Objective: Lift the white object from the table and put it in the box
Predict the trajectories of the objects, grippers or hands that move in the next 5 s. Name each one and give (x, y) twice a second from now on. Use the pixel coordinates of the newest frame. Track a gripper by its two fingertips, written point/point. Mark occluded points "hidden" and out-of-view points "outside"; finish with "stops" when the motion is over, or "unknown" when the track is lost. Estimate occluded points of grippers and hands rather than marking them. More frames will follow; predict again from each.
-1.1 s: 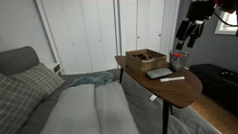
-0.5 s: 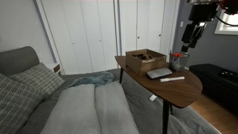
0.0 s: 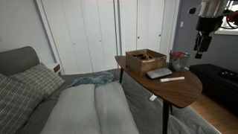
white marker: (172, 79) (172, 79) (172, 79) (172, 79) (172, 79) (172, 79) (174, 80) (176, 63) (178, 46) (175, 34) (161, 31)
gripper: (196, 50)/(197, 58) (183, 58)/(188, 65) (180, 61)/(185, 68) (174, 70)/(179, 77) (172, 75)/(176, 81) (172, 79)/(174, 84) (173, 80)/(173, 81) (175, 60)/(175, 62) (185, 43)/(184, 44) (175, 32)/(174, 33) (161, 31)/(161, 32)

